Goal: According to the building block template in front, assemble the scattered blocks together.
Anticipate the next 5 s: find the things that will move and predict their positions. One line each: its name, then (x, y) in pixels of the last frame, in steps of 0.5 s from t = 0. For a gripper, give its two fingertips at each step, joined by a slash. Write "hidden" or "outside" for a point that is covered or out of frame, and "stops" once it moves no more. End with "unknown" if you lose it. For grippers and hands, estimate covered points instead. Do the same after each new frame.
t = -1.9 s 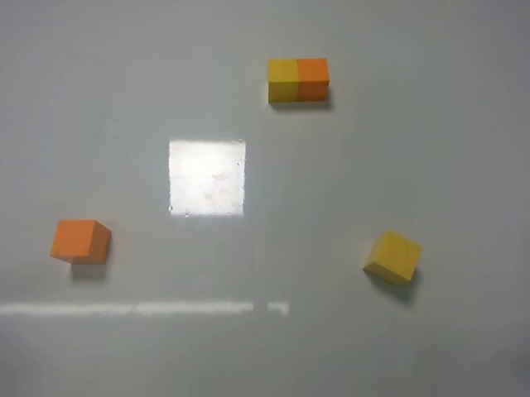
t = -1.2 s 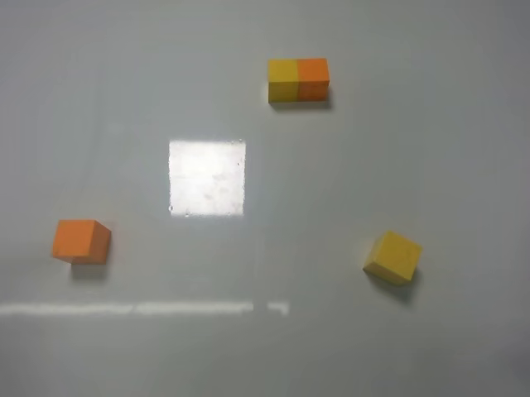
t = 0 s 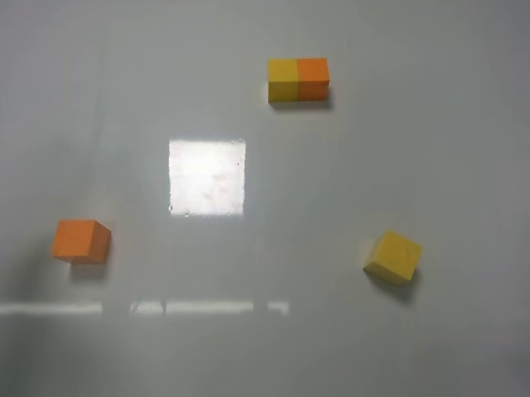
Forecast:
orange cube: (81, 241) (81, 241) (81, 241) (81, 241) (93, 235) (97, 192) (203, 111) hidden hidden hidden hidden
left gripper: outside outside (46, 266)/(60, 197) (72, 267)/(82, 206) (91, 260)/(100, 206) (94, 219)/(102, 169) (208, 139)/(205, 93) (319, 144)/(313, 100) (337, 158)/(331, 113) (333, 166)/(327, 120) (324, 162)/(316, 120)

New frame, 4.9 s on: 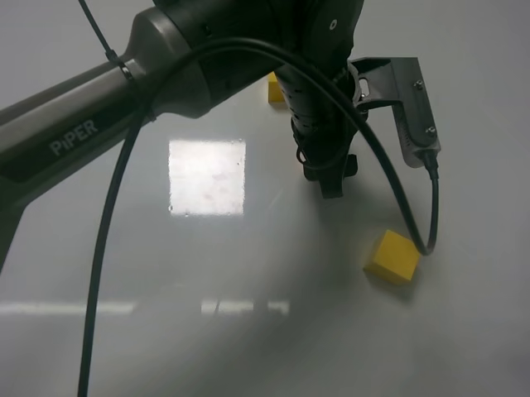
left gripper: (330, 172)/(324, 126) (303, 131)/(290, 101) (275, 91)/(257, 76) (111, 46)/(95, 30) outside outside outside outside outside outside outside

